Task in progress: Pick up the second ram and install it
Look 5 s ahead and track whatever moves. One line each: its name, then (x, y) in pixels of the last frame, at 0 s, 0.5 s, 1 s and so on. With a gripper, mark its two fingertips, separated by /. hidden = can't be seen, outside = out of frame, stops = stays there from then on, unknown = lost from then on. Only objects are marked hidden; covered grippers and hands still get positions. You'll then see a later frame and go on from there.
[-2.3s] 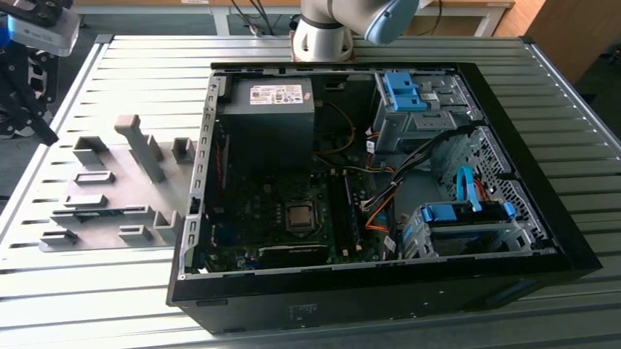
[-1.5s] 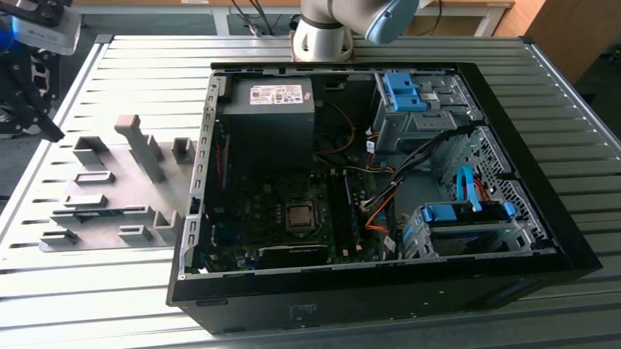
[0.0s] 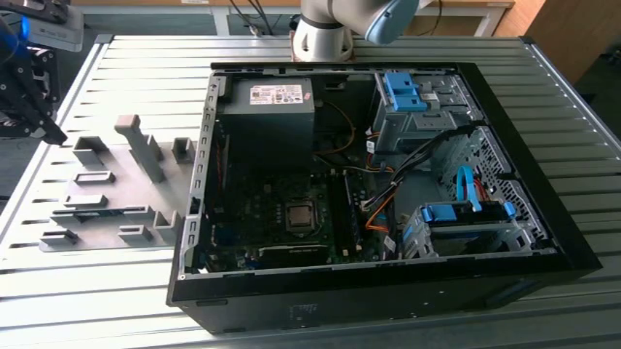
gripper: (60, 148)/(60, 148) (60, 148)/(59, 148) (60, 149)/(59, 149) (61, 151)/(60, 151) (60, 153)/(60, 153) (60, 153)/(60, 153) (55, 153)/(55, 154) (53, 154)/(53, 154) (53, 154)/(53, 154) (54, 151)/(52, 157) (55, 149)/(50, 160)

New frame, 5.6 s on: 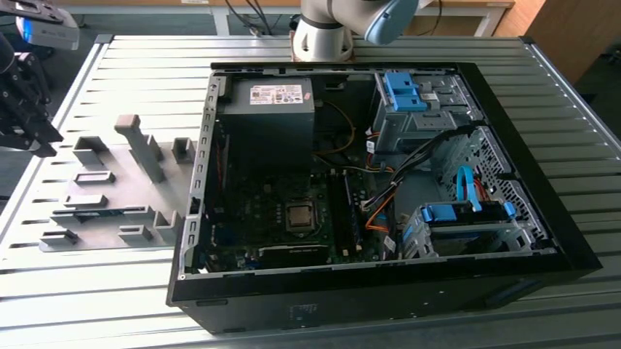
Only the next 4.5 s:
gripper: (56, 148)/(51, 162) (60, 152)/(55, 166) (61, 156)/(56, 170) (62, 156)/(56, 170) (62, 154)/(55, 173) (64, 157)/(56, 175) (65, 160)/(57, 178) stops

